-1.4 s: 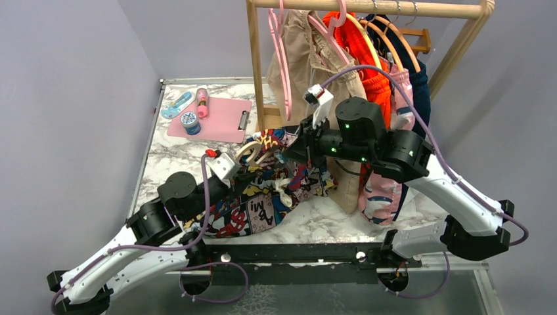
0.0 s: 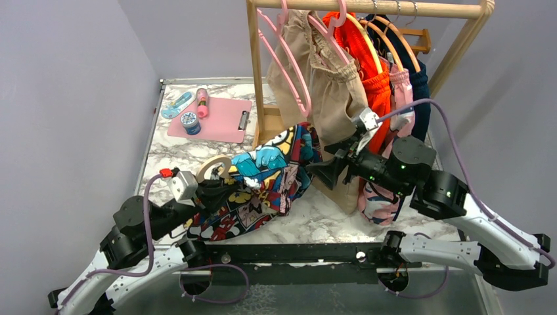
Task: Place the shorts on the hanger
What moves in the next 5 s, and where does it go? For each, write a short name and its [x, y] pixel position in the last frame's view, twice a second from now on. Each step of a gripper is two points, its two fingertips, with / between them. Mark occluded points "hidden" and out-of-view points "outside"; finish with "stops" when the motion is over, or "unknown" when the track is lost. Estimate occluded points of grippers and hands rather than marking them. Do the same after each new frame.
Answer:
colorful comic-print shorts: [256, 186] [256, 191] [256, 196] [256, 199] [255, 194] [255, 192] [258, 194] [259, 201] [259, 207] stops
beige wooden hanger: [235, 186] [236, 190] [236, 194] [235, 196] [228, 192] [231, 188] [241, 184] [254, 184] [261, 184] stops
robot's left gripper: [237, 182]/[238, 184] [244, 193]/[245, 194] [242, 195]/[243, 197] [240, 195]/[241, 197] [226, 184]/[227, 185] [227, 183]/[228, 185] [245, 185]/[246, 186] [259, 189]/[260, 190] [264, 191]/[266, 192] stops
robot's right gripper: [306, 166]/[322, 148] [309, 151]/[322, 141] [325, 153]/[339, 146] [313, 164]/[315, 164] [322, 173]/[323, 173] [320, 180]/[332, 170] [297, 174]/[307, 159] [289, 178]/[300, 158] [286, 182]/[294, 162] [281, 183]/[289, 164] [284, 171]/[284, 170]

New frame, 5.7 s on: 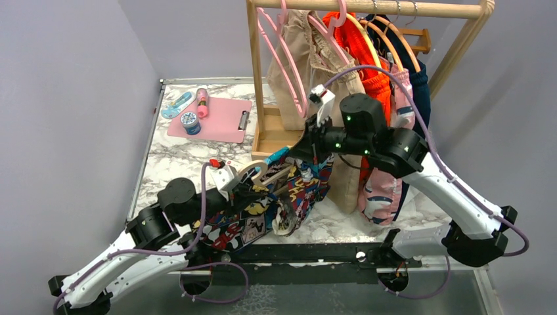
colorful comic-print shorts: [263, 201] [266, 195] [270, 190] [272, 189] [272, 196] [268, 198] [265, 196] [265, 198] [275, 212] [279, 215] [283, 214]
beige wooden hanger: [263, 185] [260, 185] [257, 185] [256, 187] [255, 190] [251, 187] [251, 183] [256, 183] [282, 200] [292, 199] [299, 195]
robot's left gripper: [261, 192]/[262, 193] [254, 185]/[254, 187] [253, 181]/[253, 183] [258, 187]/[259, 190] [255, 194]/[256, 196] [242, 183]/[243, 185] [244, 178]/[245, 180] [256, 193]/[257, 195] [277, 207]/[277, 209] [284, 203]/[284, 205] [289, 197]/[289, 199]
robot's right gripper: [290, 151]/[290, 151] [296, 141]/[296, 141] [302, 137]/[302, 137] [310, 136]/[310, 136] [314, 130]/[326, 132] [331, 143]/[346, 134] [308, 166]/[322, 157] [305, 166]/[314, 148] [305, 193]/[304, 168] [294, 198]/[292, 178] [284, 187]/[284, 183]

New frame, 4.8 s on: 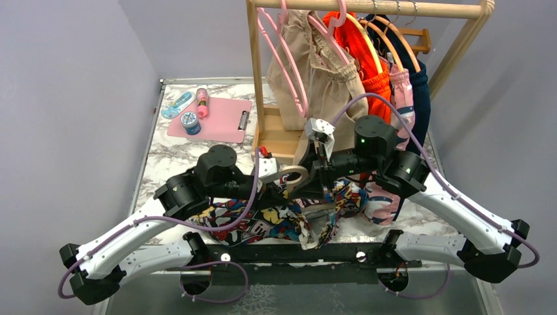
colorful comic-print shorts: [280, 215] [286, 213] [292, 210] [297, 207] [300, 208] [299, 209] [298, 207] [299, 201] [299, 204] [299, 210] [296, 210]
beige wooden hanger: [296, 198] [303, 192] [313, 188] [319, 186] [316, 186] [312, 188] [311, 185] [310, 176] [305, 178] [298, 183] [292, 184]
robot's left gripper: [287, 199]/[287, 201] [288, 194]/[289, 201] [263, 178]/[268, 193] [237, 169]/[245, 181] [272, 164]/[278, 178] [280, 176]/[281, 180] [265, 173]/[265, 174] [237, 158]/[246, 173] [246, 148]/[255, 176] [281, 171]/[284, 196] [289, 175]/[291, 197]
robot's right gripper: [288, 195]/[287, 180] [287, 180]/[287, 179] [300, 174]/[300, 173] [309, 168]/[309, 167] [302, 169]/[302, 169] [300, 171]/[300, 170] [303, 170]/[303, 169] [313, 156]/[314, 156] [301, 162]/[301, 161] [293, 173]/[293, 172] [290, 171]/[290, 170]

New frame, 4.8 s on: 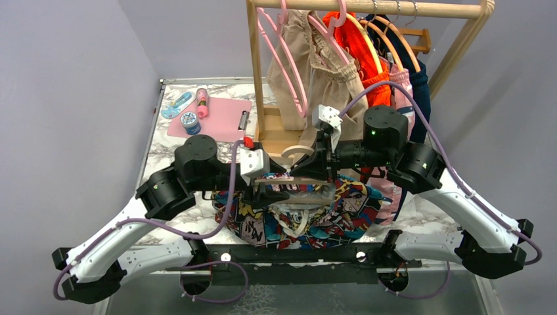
colorful comic-print shorts: [298, 211] [291, 209] [284, 206] [278, 204] [273, 202] [270, 202] [270, 202] [270, 202] [269, 201] [268, 200] [272, 206]
beige wooden hanger: [295, 184] [287, 183] [278, 182] [268, 184] [256, 187] [253, 187] [253, 186] [252, 186] [250, 187] [248, 189] [260, 191]
robot's left gripper: [287, 172]/[289, 196] [289, 178]/[290, 187] [283, 179]/[283, 181] [254, 183]/[255, 184] [252, 186]/[252, 188] [250, 187]/[250, 189] [248, 185]/[249, 186] [246, 187]/[247, 188] [245, 187]/[245, 189] stops
robot's right gripper: [290, 172]/[290, 171] [287, 171]/[287, 170] [289, 179]/[289, 161] [323, 167]/[330, 145] [333, 164]/[342, 145] [338, 162]/[345, 153] [341, 160]/[342, 160] [343, 163]/[348, 159] [340, 162]/[349, 154] [343, 157]/[344, 157] [352, 155]/[352, 155]

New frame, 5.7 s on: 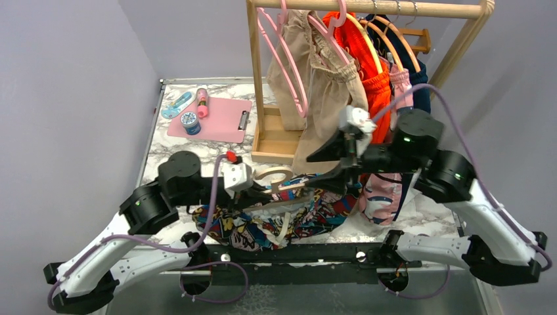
colorful comic-print shorts: [277, 215] [287, 212] [296, 211] [303, 212] [310, 213] [314, 215] [314, 218] [313, 220] [313, 219] stops
beige wooden hanger: [277, 194] [290, 190] [295, 184] [299, 182] [303, 180] [306, 180] [309, 185] [311, 187] [315, 186] [318, 184] [312, 184]
robot's left gripper: [271, 195]/[271, 196] [285, 189]/[285, 191] [291, 173]/[292, 193] [150, 137]/[171, 199] [201, 143]/[224, 168] [241, 154]/[254, 167] [276, 161]/[282, 182] [287, 182]/[287, 193] [277, 180]/[277, 184] [274, 157]/[279, 198] [297, 157]/[298, 196]
robot's right gripper: [305, 182]/[306, 159] [297, 194]/[293, 173] [290, 176]/[290, 175] [323, 136]/[323, 135] [311, 155]/[312, 154] [303, 166]/[304, 166] [304, 177]/[304, 176] [305, 178]/[305, 177] [308, 173]/[308, 172] [313, 175]/[313, 174] [303, 175]/[303, 174]

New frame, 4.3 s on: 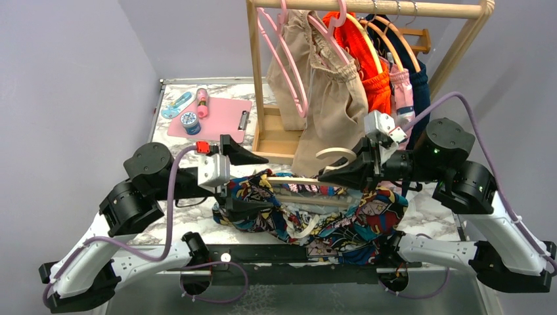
colorful comic-print shorts: [313, 216] [312, 216] [310, 216] [308, 217] [304, 216] [301, 215] [297, 214] [292, 212] [301, 218] [306, 218] [307, 218]
beige wooden hanger: [320, 184] [314, 184] [308, 184] [302, 184] [295, 184] [287, 184] [280, 185] [275, 186] [296, 188] [306, 186] [307, 185]
robot's left gripper: [270, 161]/[274, 201] [291, 153]/[293, 194] [299, 165]/[300, 196] [299, 180]/[299, 182] [284, 185]/[284, 186] [283, 185]/[283, 186] [275, 183]/[275, 185] [270, 185]/[270, 187] [292, 187]/[292, 188] [303, 183]/[303, 184] [305, 182]/[305, 183]
robot's right gripper: [317, 175]/[317, 174] [305, 175]/[305, 174] [299, 174]/[299, 173] [296, 174]/[296, 173] [318, 179]/[321, 159] [313, 175]/[315, 162] [324, 166]/[327, 160] [333, 172]/[338, 148] [305, 184]/[303, 161] [304, 187]/[303, 170] [305, 187]/[305, 177]

